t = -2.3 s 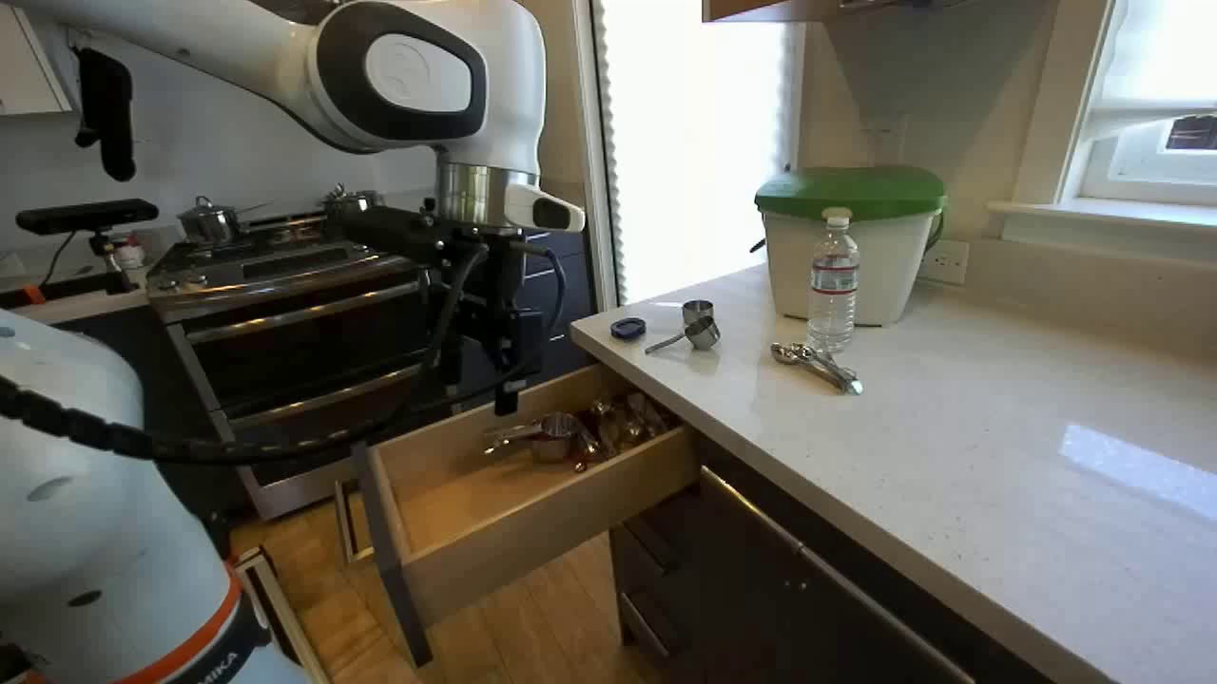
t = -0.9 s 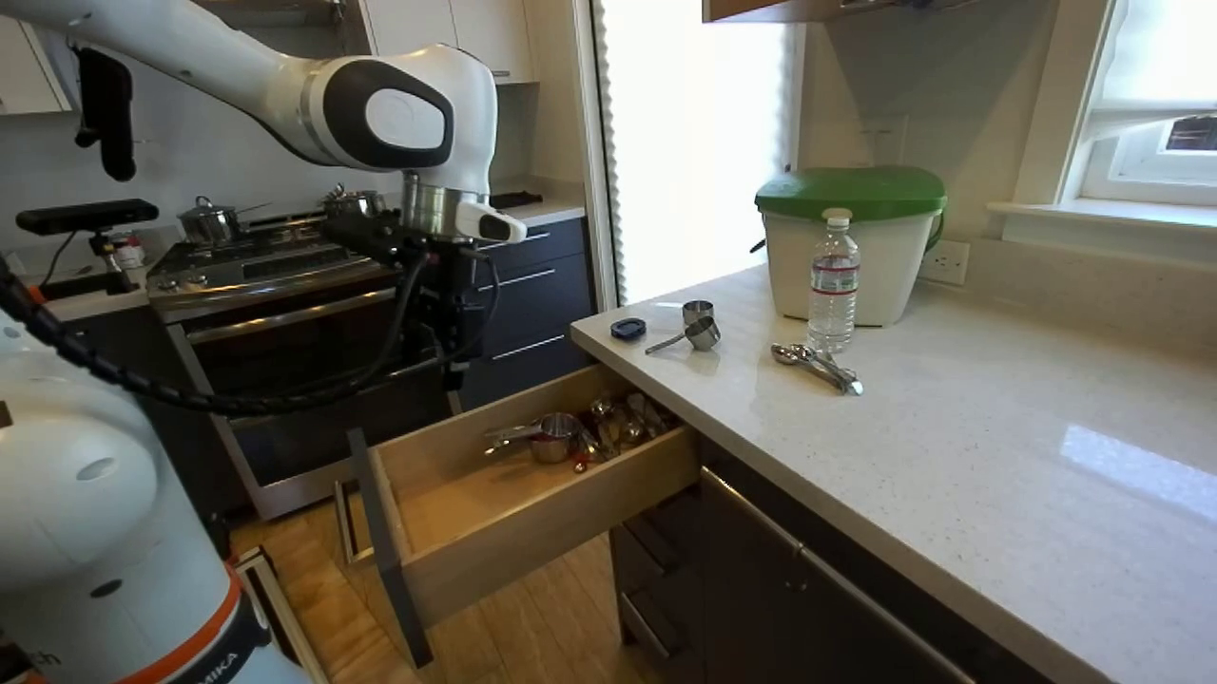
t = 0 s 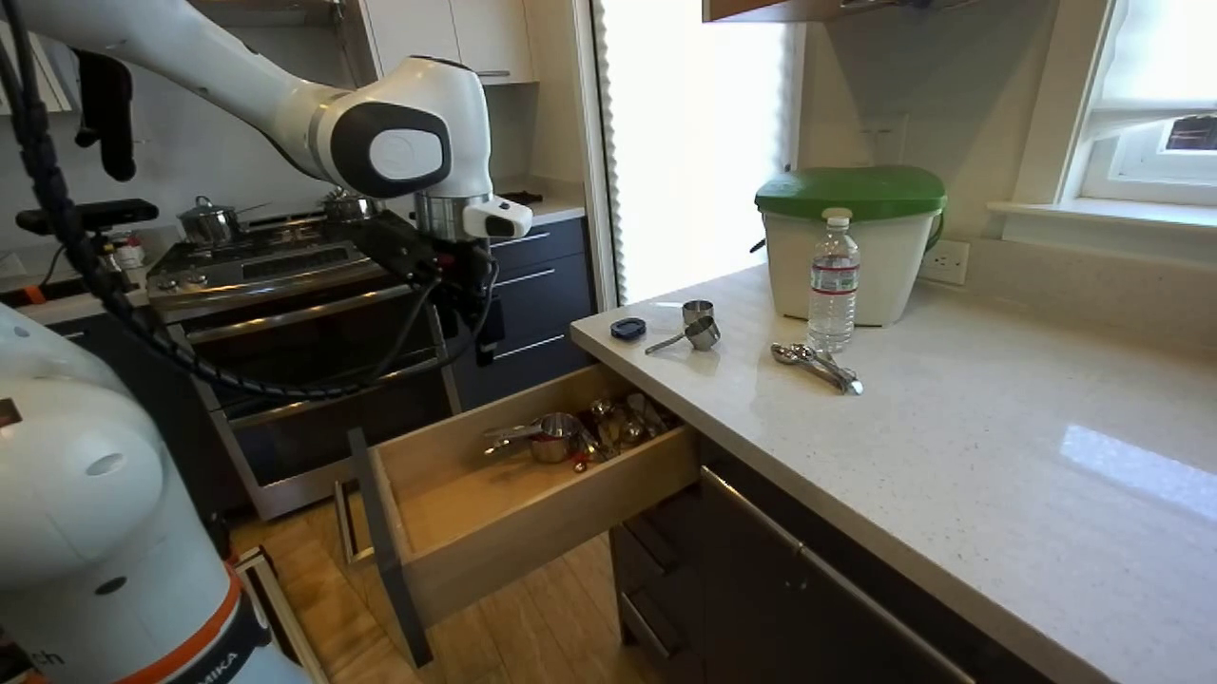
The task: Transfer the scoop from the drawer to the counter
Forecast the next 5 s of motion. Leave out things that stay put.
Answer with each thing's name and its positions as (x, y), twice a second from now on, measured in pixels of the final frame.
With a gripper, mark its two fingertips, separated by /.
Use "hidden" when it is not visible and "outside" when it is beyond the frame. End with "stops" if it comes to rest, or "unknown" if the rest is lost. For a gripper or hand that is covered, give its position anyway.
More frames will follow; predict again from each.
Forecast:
metal measuring scoop: (546, 427) (546, 427) (546, 427) (546, 427) (546, 427) (546, 427) (546, 427) (549, 427) (555, 413) (561, 396) (567, 380)
gripper: (486, 364)/(453, 340) (506, 379)/(488, 351) (522, 414)/(509, 383) (524, 433)/(513, 404) (526, 434)/(519, 417) (530, 437)/(524, 422) (532, 439)/(529, 429) (535, 436)/(532, 429) (541, 422)/(538, 415) (544, 411)/(541, 405) (545, 403)/(542, 396)

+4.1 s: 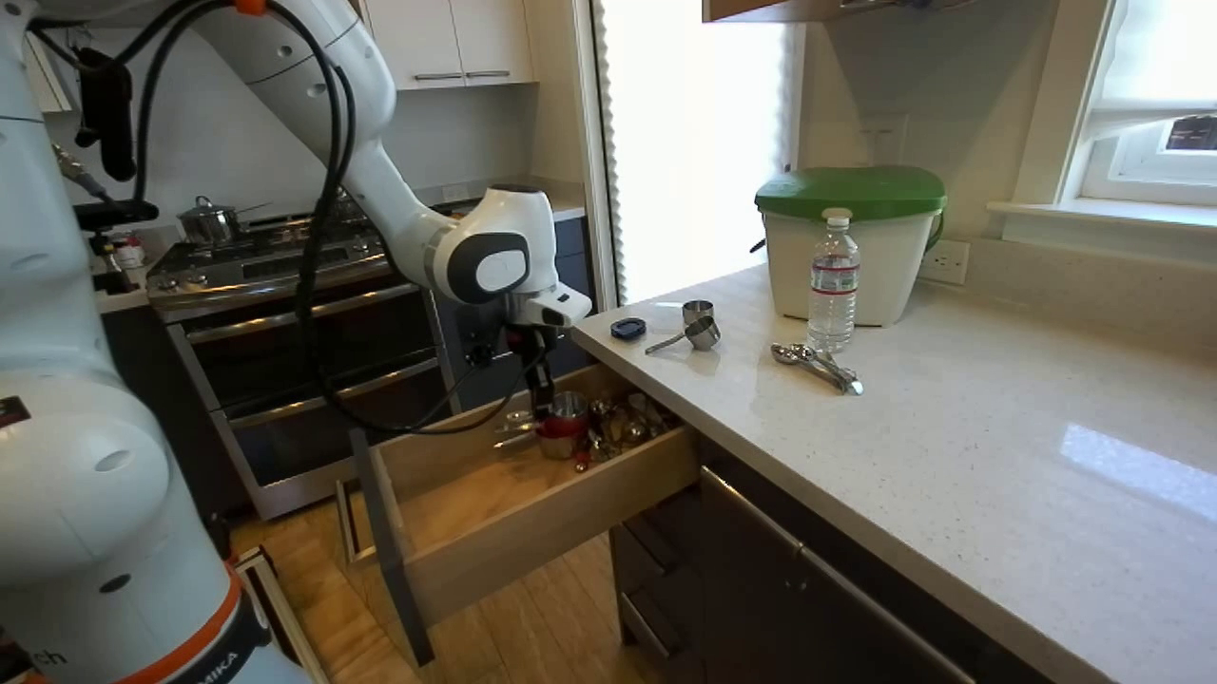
metal measuring scoop: (557, 408) (563, 392) (569, 376) (582, 359) (610, 341) (639, 322) (675, 315) (715, 329) (731, 346) (739, 350) (742, 350)
gripper: (543, 417)/(540, 410) (544, 409)/(541, 403) (546, 398)/(543, 392) (555, 355)/(553, 350) (554, 361)/(551, 356) (595, 333)/(592, 329) (663, 316)/(658, 314) (701, 337)/(695, 335) (721, 359)/(713, 356) (726, 360)/(718, 356) (735, 361)/(712, 352)

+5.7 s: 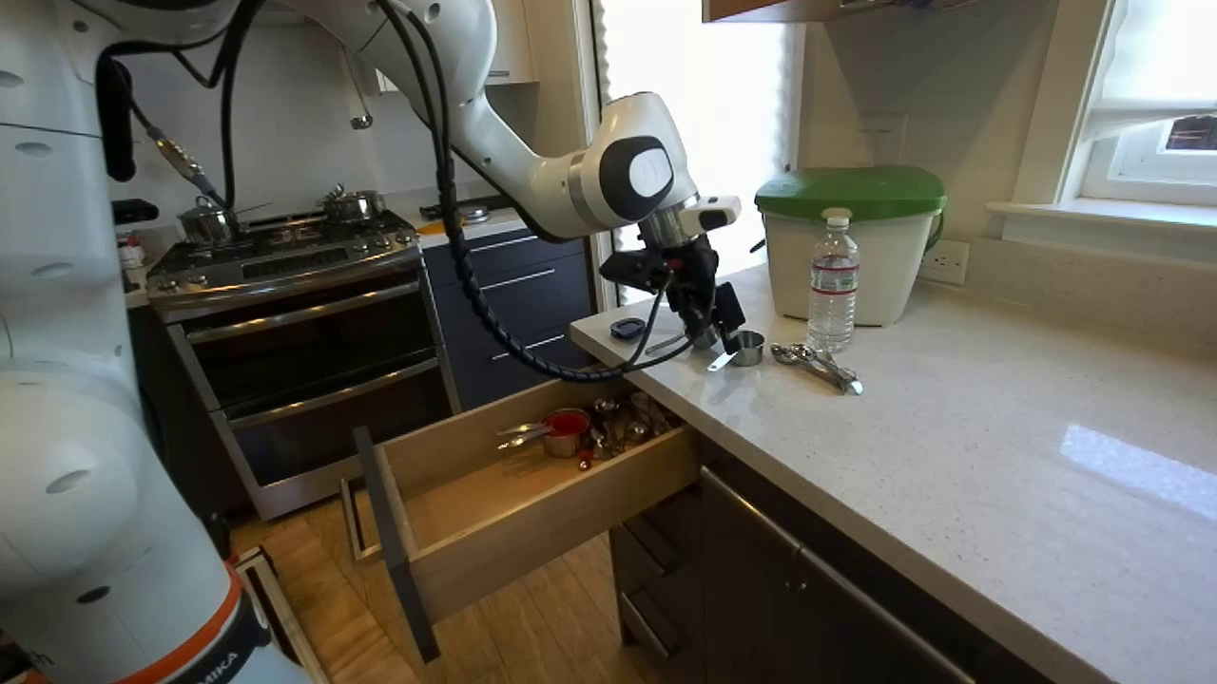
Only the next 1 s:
gripper: (735, 351)/(700, 338) (674, 335)/(648, 318) (587, 274)/(569, 258)

